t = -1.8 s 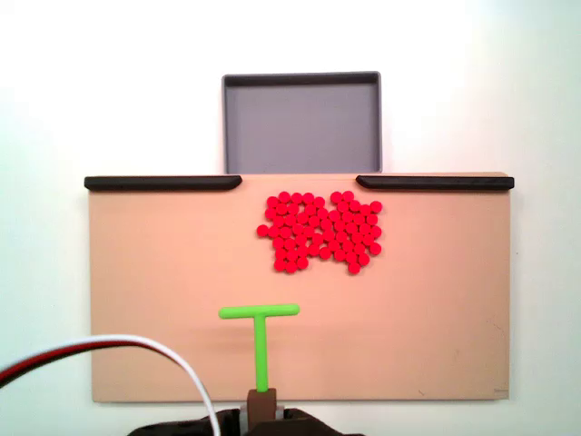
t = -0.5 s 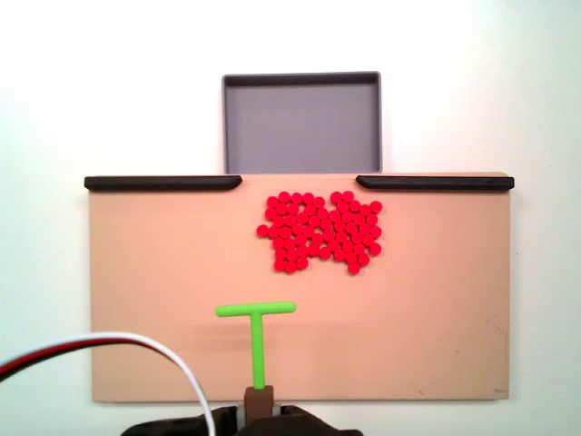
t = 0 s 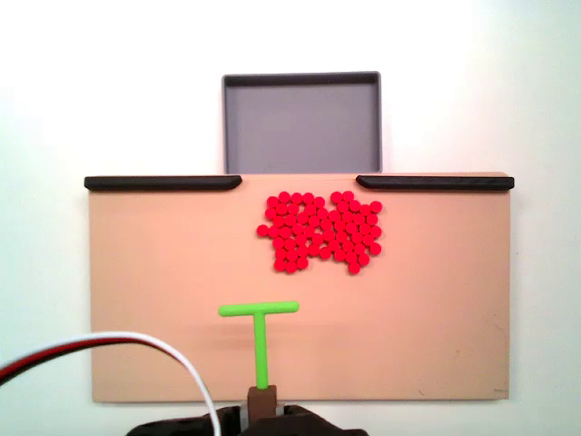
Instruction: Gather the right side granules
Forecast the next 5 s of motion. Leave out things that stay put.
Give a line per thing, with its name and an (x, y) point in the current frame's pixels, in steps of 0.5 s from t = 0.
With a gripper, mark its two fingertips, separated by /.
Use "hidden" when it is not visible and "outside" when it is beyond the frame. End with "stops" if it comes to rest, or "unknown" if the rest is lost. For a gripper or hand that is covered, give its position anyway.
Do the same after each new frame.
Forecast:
green T-shaped pusher: (260, 345) (262, 345) (267, 344) (288, 343) (314, 357) (366, 376) (416, 362) (425, 321) (434, 281) (435, 269) (430, 260)
robot gripper: (244, 404)/(281, 402) (247, 404)/(284, 402) (255, 404)/(292, 402) (287, 406)/(323, 399) (341, 420)/(369, 400) (418, 430)/(434, 396) (470, 408)/(481, 370) (479, 364)/(488, 328) (488, 321)/(496, 287) (487, 306)/(495, 273) (480, 296)/(488, 265)

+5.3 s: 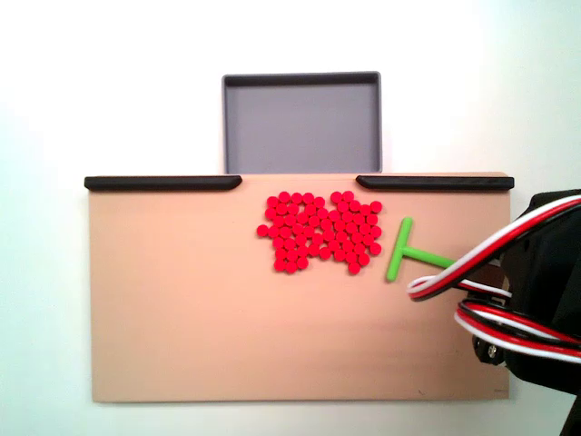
pile of red granules: (321, 231) (321, 231) (320, 231) (319, 232) (316, 232) (314, 232) (312, 232) (310, 232) (308, 232) (306, 232) (302, 232)
green T-shaped pusher: (425, 255) (417, 252) (411, 250) (403, 249) (396, 249) (391, 249) (385, 247) (380, 246) (376, 246) (371, 245) (363, 243)
robot gripper: (474, 291)/(481, 261) (466, 285)/(473, 255) (460, 282)/(468, 252) (452, 279)/(458, 249) (445, 277)/(451, 247) (440, 275)/(445, 245) (434, 274)/(440, 244) (429, 272)/(434, 242) (424, 271)/(429, 241) (419, 270)/(423, 240) (411, 268)/(415, 238)

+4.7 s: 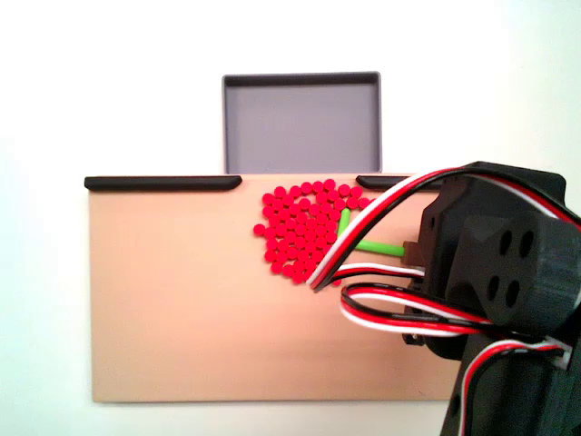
green T-shaped pusher: (369, 244) (359, 243) (356, 243) (363, 243) (409, 243) (353, 302) (324, 330) (294, 359) (283, 370) stops
robot gripper: (417, 269)/(421, 239) (407, 267)/(410, 237) (404, 266)/(408, 236) (411, 267)/(415, 237) (461, 273)/(468, 242) (401, 362)/(421, 325) (344, 391)/(372, 369) (287, 419)/(322, 413) (266, 430)/(304, 430) (268, 430)/(306, 429) (271, 430)/(308, 429)

